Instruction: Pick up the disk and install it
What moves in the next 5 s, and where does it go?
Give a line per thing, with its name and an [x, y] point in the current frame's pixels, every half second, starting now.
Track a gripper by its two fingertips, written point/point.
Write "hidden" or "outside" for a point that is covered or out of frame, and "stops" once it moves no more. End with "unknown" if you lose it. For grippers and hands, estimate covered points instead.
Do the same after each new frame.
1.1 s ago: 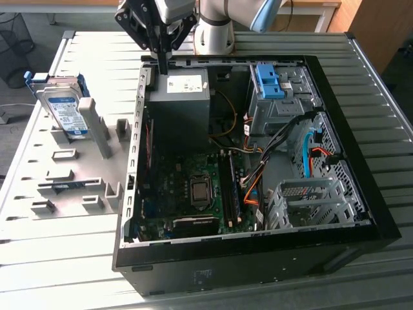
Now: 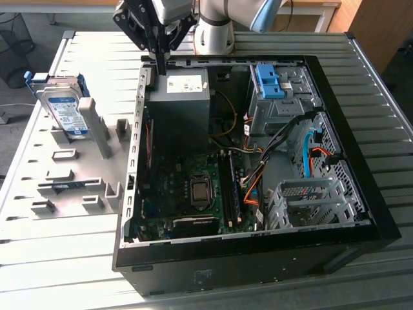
black robot gripper: [160, 74]/[164, 74] [159, 75]/[163, 75] [158, 75]/[161, 75] [156, 75]/[160, 75] [155, 75]/[159, 75] [150, 76]/[154, 76] [146, 76]/[150, 76] [143, 76]/[147, 76] [141, 76]/[145, 76] [140, 75]/[143, 75] [138, 74]/[142, 74]

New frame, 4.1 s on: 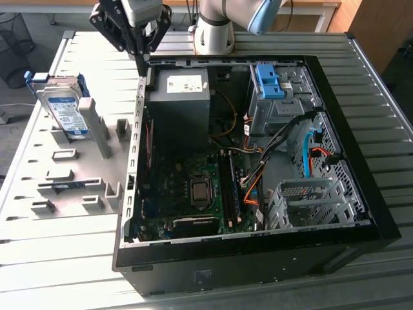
black robot gripper: [141, 76]/[145, 76] [139, 75]/[143, 75] [138, 74]/[142, 74] [136, 73]/[140, 73] [135, 72]/[139, 72] [128, 72]/[132, 71] [124, 69]/[128, 68] [120, 66]/[124, 65] [114, 63]/[118, 62] [105, 64]/[109, 63] [96, 64]/[100, 64]

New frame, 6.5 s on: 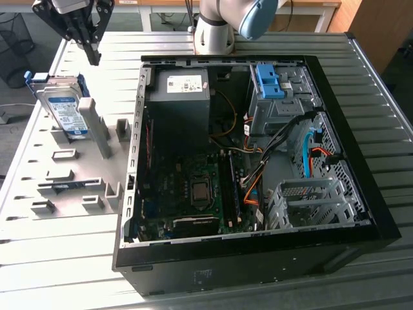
black robot gripper: [93, 65]/[97, 64] [88, 65]/[91, 64] [82, 65]/[85, 64] [75, 65]/[79, 64] [67, 66]/[70, 65] [58, 67]/[61, 66] [49, 68]/[53, 67] [41, 69]/[45, 68] [37, 71]/[41, 70] [32, 72]/[36, 71] [30, 73]/[34, 72]

